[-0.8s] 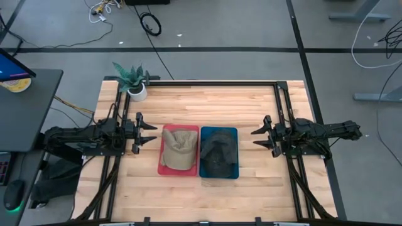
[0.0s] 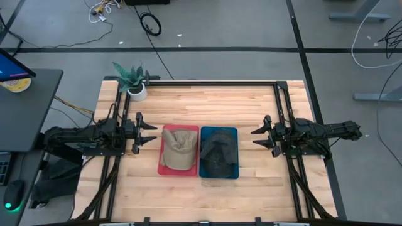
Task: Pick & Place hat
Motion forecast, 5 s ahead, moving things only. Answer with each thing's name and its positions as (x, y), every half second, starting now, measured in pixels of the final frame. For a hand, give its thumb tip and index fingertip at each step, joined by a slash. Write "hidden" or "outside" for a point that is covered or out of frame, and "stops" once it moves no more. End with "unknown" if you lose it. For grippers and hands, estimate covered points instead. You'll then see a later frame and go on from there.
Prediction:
human hand: outside outside outside outside outside outside outside (0, 223)/(3, 208) (0, 207)/(5, 191) (0, 200)/(8, 185) (0, 200)/(8, 185)

